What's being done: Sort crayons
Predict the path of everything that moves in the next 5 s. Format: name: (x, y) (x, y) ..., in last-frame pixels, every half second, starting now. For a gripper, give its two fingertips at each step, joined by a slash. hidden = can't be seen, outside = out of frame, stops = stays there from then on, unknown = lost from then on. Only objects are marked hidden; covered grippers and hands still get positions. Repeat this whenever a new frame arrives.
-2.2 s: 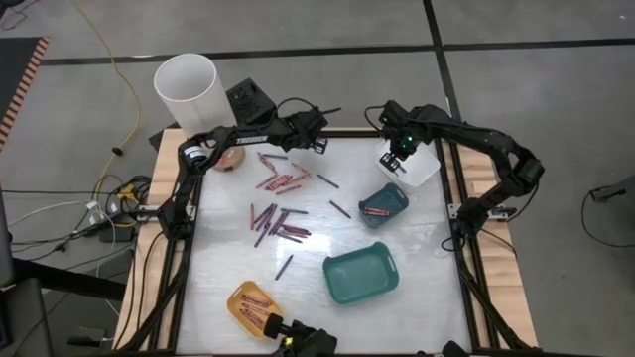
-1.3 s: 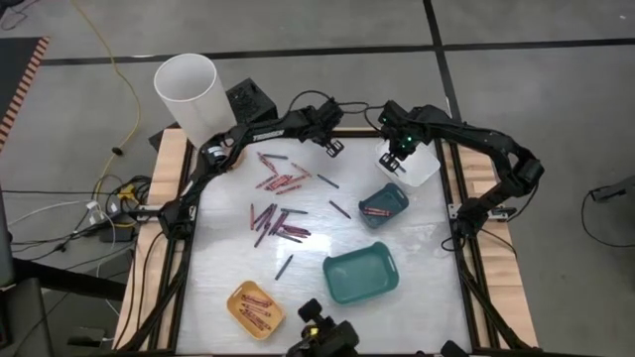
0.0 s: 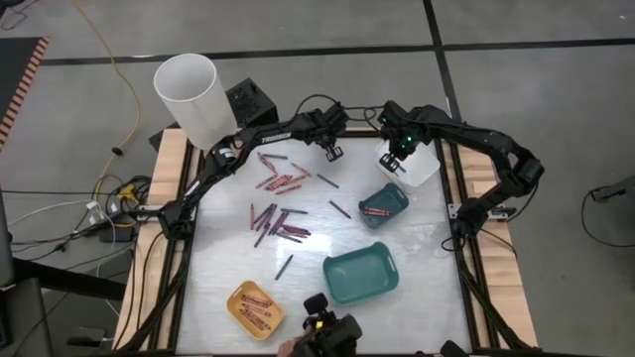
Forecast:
robot's left gripper: (329, 137)/(329, 137) (308, 140)/(308, 140) (307, 139)/(307, 139) (302, 126)/(302, 126) (275, 91)/(275, 91) (229, 105)/(229, 105) (216, 118)/(216, 118) (215, 118)/(215, 118) (214, 120)/(214, 120) (212, 115)/(212, 115) (264, 136)/(264, 136)
robot's right gripper: (395, 155)/(397, 153) (396, 156)/(398, 154) (392, 156)/(394, 154) (366, 150)/(368, 148) (323, 141)/(325, 138) (294, 143)/(300, 134) (293, 152)/(301, 146) (295, 151)/(303, 146) (295, 158)/(301, 152) (309, 161)/(307, 152) (330, 139)/(329, 129)

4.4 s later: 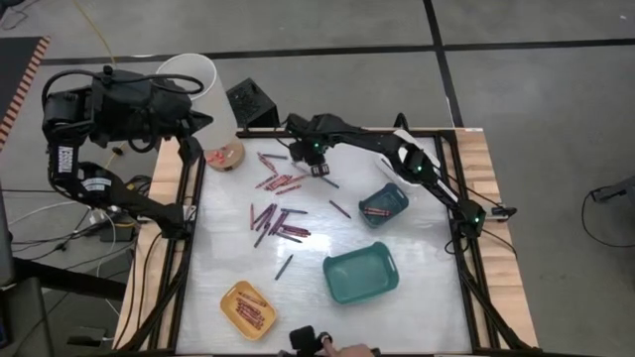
blue crayon: hidden hidden (296, 152) (296, 152) hidden hidden hidden (304, 135) (304, 118) hidden (312, 181)
robot's left gripper: (212, 118)/(212, 118) (254, 134)/(254, 134) (285, 140)/(287, 142) (294, 148)/(304, 153) (293, 152)/(303, 155) (293, 157)/(299, 159) (297, 158)/(297, 158) (307, 142)/(307, 142) (289, 125)/(289, 125) (283, 153)/(283, 153) (288, 169)/(288, 169)
robot's right gripper: (311, 162)/(309, 153) (322, 150)/(320, 140) (362, 106)/(364, 94) (372, 110)/(375, 98) (367, 122)/(368, 110) (366, 126)/(367, 114) (364, 132)/(364, 120) (373, 130)/(373, 117) (380, 139)/(380, 127) (340, 160)/(340, 150) (334, 179)/(333, 169)

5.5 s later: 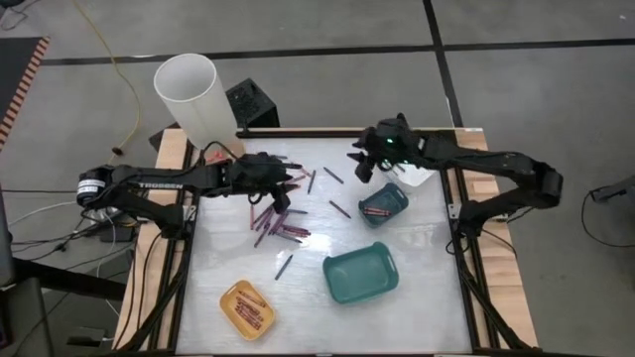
blue crayon: (333, 176) (336, 173) (335, 174) (334, 174) (334, 174) (333, 172) (342, 162) (377, 152) (390, 162) (390, 166) (392, 169)
robot's left gripper: (293, 177)/(297, 184) (291, 184)/(295, 192) (291, 188)/(294, 196) (290, 185)/(294, 193) (287, 185)/(292, 193) (284, 183)/(289, 190) (269, 180)/(273, 187) stops
robot's right gripper: (347, 155)/(352, 146) (338, 160)/(342, 152) (338, 171)/(342, 163) (334, 177)/(338, 170) (334, 179)/(337, 173) (336, 176)/(336, 176) (338, 160)/(338, 160) (382, 153)/(382, 153) (398, 162)/(398, 162) (399, 168)/(400, 167) (391, 156)/(396, 153)

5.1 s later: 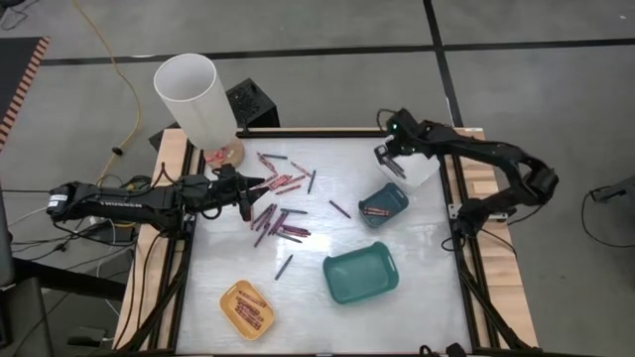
purple crayon: (340, 209) (340, 209) (340, 209) hidden hidden hidden hidden hidden hidden (346, 183) (347, 179)
robot's right gripper: (386, 148)/(392, 145) (337, 158)/(340, 152) (337, 197)/(338, 191) (334, 207)/(336, 201) (334, 206)/(336, 200) (335, 206)/(338, 200) (338, 208)/(341, 202) (337, 207)/(339, 201) (336, 203)/(338, 196) (346, 180)/(348, 170) (347, 179)/(350, 167)

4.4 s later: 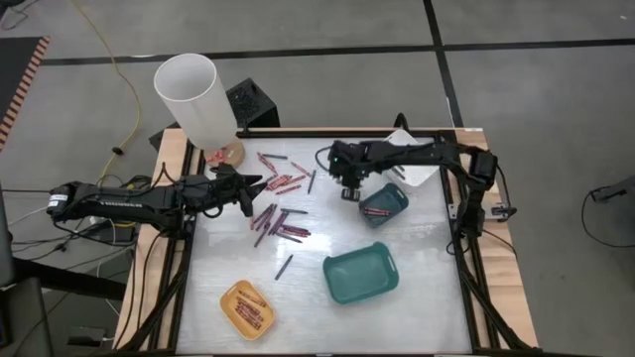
purple crayon: (346, 183) (347, 180) (348, 176) (346, 179) (344, 184) hidden hidden hidden hidden hidden (361, 259)
robot's right gripper: (344, 182)/(345, 174) (347, 179)/(349, 166) (353, 184)/(355, 174) (354, 180)/(354, 179) (342, 179)/(342, 179) (360, 233)/(360, 233) (361, 266)/(361, 266) (365, 268)/(364, 267) (364, 266)/(364, 264) (361, 265)/(360, 258) (339, 219)/(338, 211)

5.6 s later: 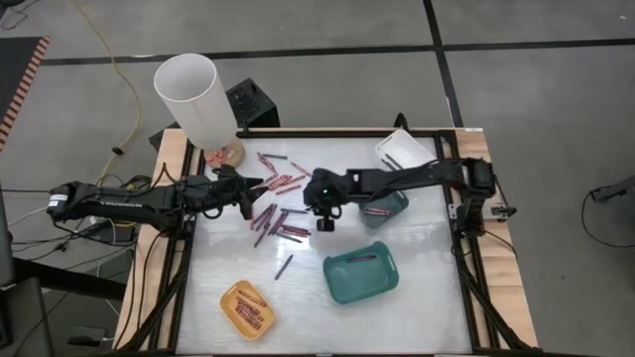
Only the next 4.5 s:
purple crayon: (294, 234) (294, 234) (294, 234) (294, 234) (294, 234) (291, 242) (290, 247) stops
blue crayon: (289, 237) (289, 237) (289, 237) (289, 237) (289, 237) (286, 246) stops
robot's right gripper: (305, 210)/(305, 203) (295, 230)/(294, 222) (295, 227)/(294, 219) (295, 226)/(294, 218) (294, 226)/(294, 219) (295, 229)/(294, 222) (303, 225)/(303, 221) (300, 221)/(300, 220) (306, 216)/(305, 216) (339, 239)/(339, 239)

